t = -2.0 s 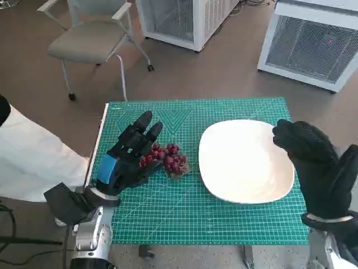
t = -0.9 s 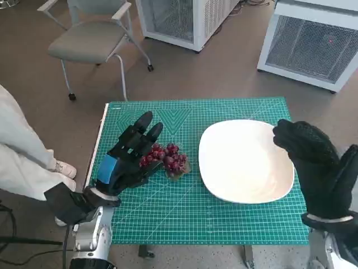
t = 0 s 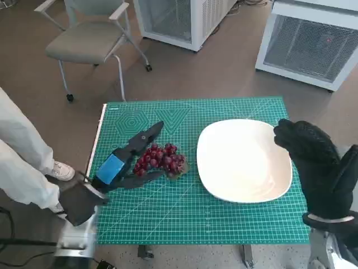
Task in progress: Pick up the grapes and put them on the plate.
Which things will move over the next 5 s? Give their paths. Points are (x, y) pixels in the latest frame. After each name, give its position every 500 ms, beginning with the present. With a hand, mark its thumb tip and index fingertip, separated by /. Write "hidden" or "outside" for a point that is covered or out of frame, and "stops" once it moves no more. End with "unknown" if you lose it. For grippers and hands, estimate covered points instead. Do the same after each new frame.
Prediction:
bunch of red grapes: (163, 161) (163, 161) (163, 161) (163, 161) (163, 161) (163, 161) (163, 161) (164, 161) (163, 161) (162, 158) (161, 154)
left black-gloved robot hand: (162, 173)/(162, 123) (154, 183)/(162, 125) (156, 183)/(167, 127) (163, 178)/(177, 126) (169, 174)/(182, 131) (171, 172)/(183, 136) (171, 171)/(181, 142) (171, 170)/(182, 146) (170, 168)/(181, 147) (169, 165)/(180, 144) (169, 161)/(181, 140)

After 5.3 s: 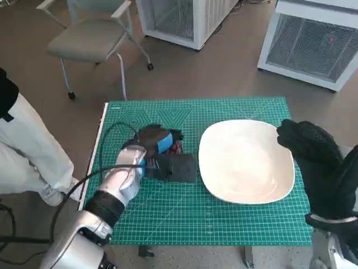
bunch of red grapes: (161, 151) (165, 139) (166, 134) (200, 138) (235, 141) (252, 145) (247, 150) (245, 161) (249, 165) (251, 165) (253, 165)
left black-gloved robot hand: (169, 159)/(181, 138) (171, 150)/(186, 122) (169, 151)/(187, 114) (204, 153)/(225, 115) (240, 156)/(263, 116) (259, 159)/(282, 120) (255, 163)/(274, 127) (254, 164)/(273, 134) (255, 163)/(276, 126) (252, 158)/(272, 113) (241, 149)/(249, 99)
right black-gloved robot hand: (357, 146)/(285, 121) (357, 146)/(286, 120) (357, 146)/(285, 121) (357, 151)/(288, 123) (357, 157)/(291, 126) (357, 160)/(296, 128) (357, 160)/(301, 128) (357, 160)/(300, 127) (357, 160)/(298, 128) (357, 159)/(296, 126) (357, 158)/(294, 125)

